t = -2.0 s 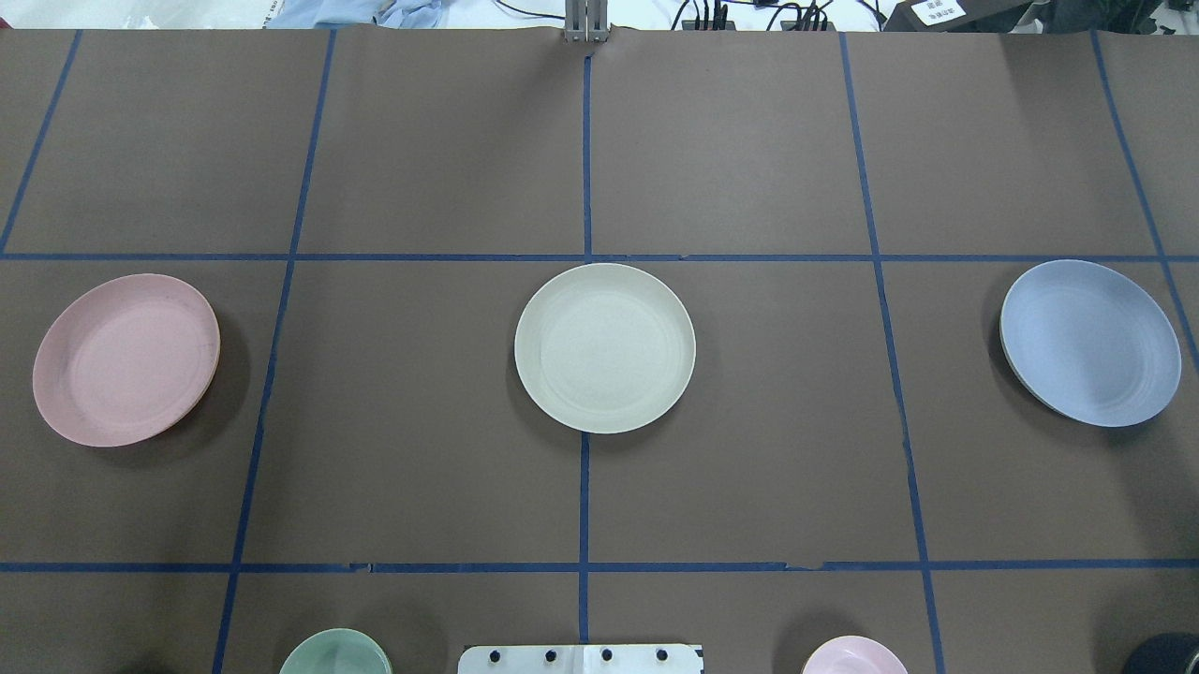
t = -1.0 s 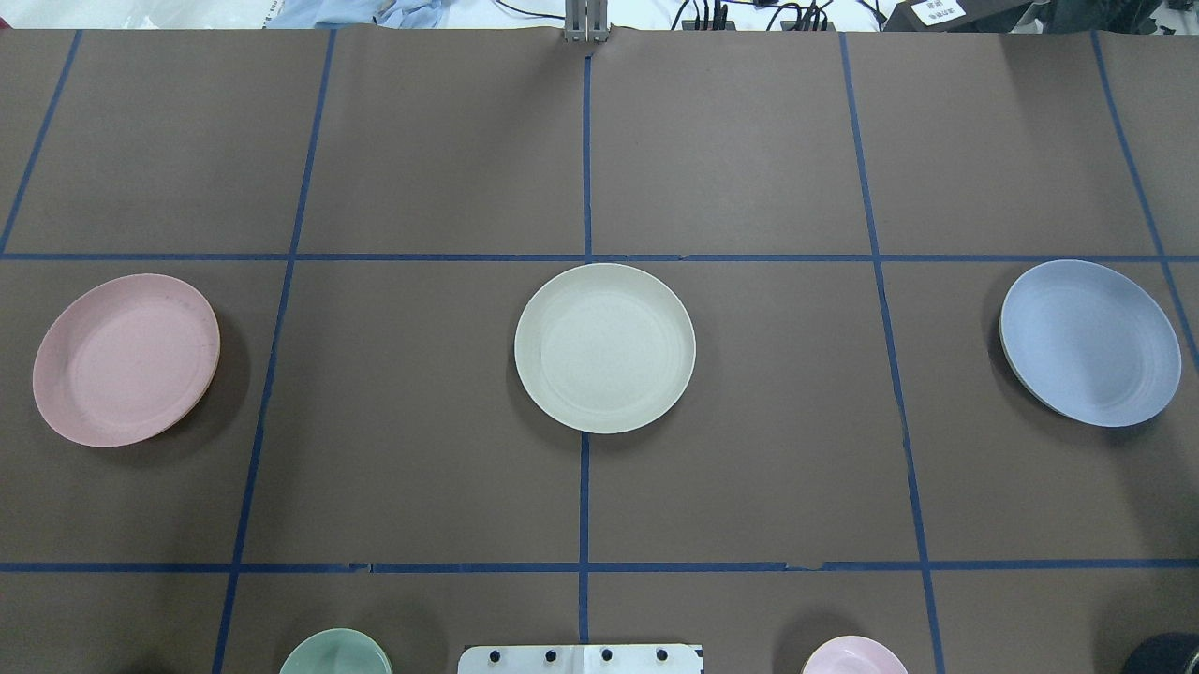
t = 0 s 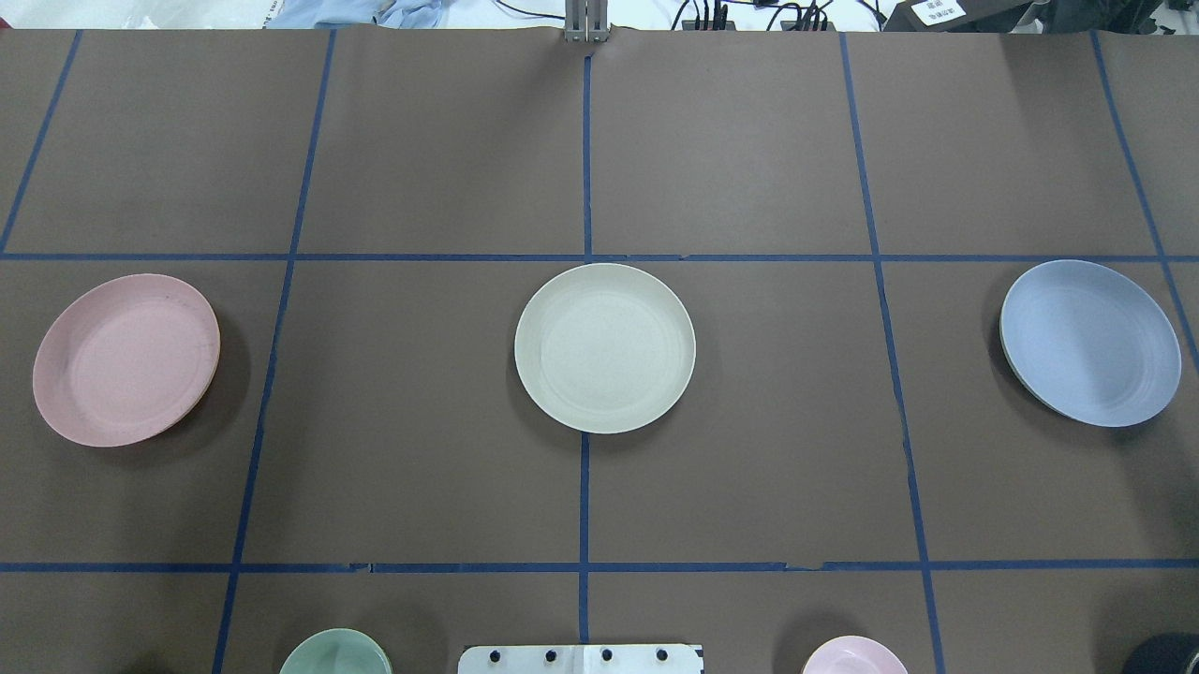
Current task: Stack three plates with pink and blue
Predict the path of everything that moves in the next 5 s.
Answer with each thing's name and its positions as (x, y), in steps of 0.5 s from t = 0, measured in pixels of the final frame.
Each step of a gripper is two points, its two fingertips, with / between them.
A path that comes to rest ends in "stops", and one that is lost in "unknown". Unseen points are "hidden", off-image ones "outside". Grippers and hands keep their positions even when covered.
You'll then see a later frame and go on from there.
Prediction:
pink plate: (126, 359) (126, 359) (126, 359) (126, 359) (126, 359) (126, 359) (122, 368) (109, 398) (104, 379) (141, 294) (229, 218)
robot's left gripper: outside outside outside outside outside/(54, 336) (13, 345)/(64, 351) (40, 363)/(78, 368) (33, 386)/(38, 387) outside (45, 295)/(48, 295) (133, 233)/(136, 232)
robot's right gripper: outside outside outside outside outside outside outside outside outside outside (1168, 309)/outside

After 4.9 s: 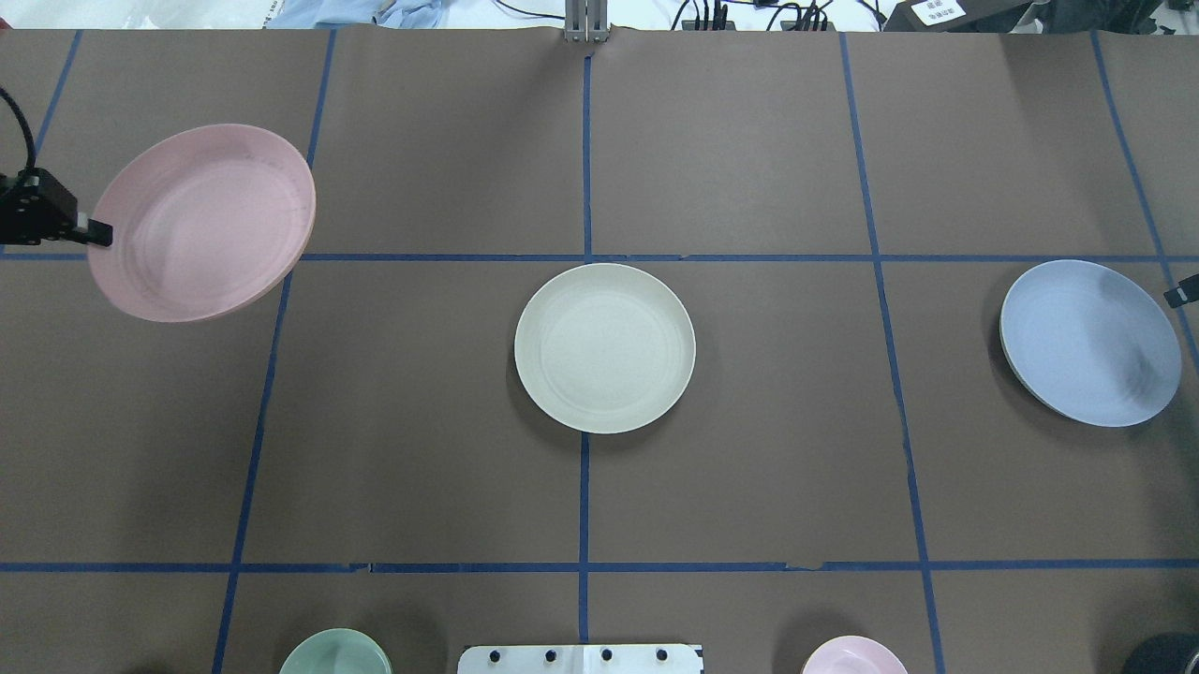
pink plate: (202, 223) (286, 209) (317, 221) (404, 245) (510, 274) (581, 317) (609, 332) (611, 336) stops
blue plate: (1090, 343) (1090, 343) (1090, 343) (1086, 344) (1072, 321) (1077, 287) (1075, 256) (1065, 238) (1007, 208) (872, 212) (710, 230)
robot's left gripper: (103, 243)/(106, 242) (194, 233)/(197, 231) (223, 243)/(225, 242) (299, 271)/(302, 270) (424, 297)/(428, 295) (490, 351)/(493, 349) (523, 353)/(526, 352) (524, 349)/(529, 347) (483, 338)/(528, 322) (365, 286)/(431, 273) (263, 261)/(332, 255)
robot's right gripper: (1174, 302)/outside (1143, 325)/(1193, 307) (1133, 321)/(1163, 309) (1145, 321)/(1149, 319) (1143, 304)/(1146, 303) (1164, 277)/(1166, 277) (1158, 250)/(1160, 250) (1150, 236)/(1152, 236) (1107, 212)/(1109, 213) (936, 209)/(939, 211) (773, 260)/(777, 261)

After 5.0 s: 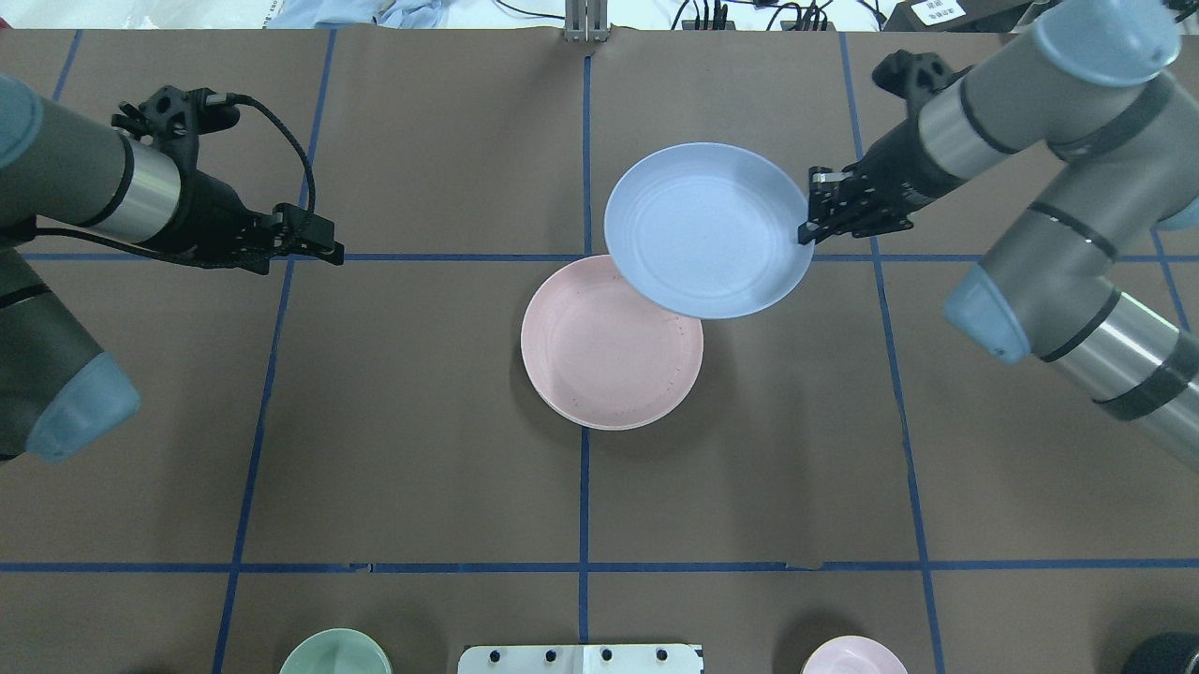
blue plate: (710, 230) (677, 266) (643, 302) (614, 334) stops
robot's left gripper: (263, 261)/(332, 255) (235, 251)/(304, 248) (233, 251)/(302, 249) (232, 251)/(301, 249) (175, 247)/(245, 249) outside/(17, 233) outside outside outside outside outside
robot's right gripper: (773, 260)/(777, 261) (704, 331)/(707, 331) (700, 336)/(703, 337) (682, 318)/(704, 322) (740, 225)/(809, 236) (971, 212)/(1043, 196) outside outside outside stops

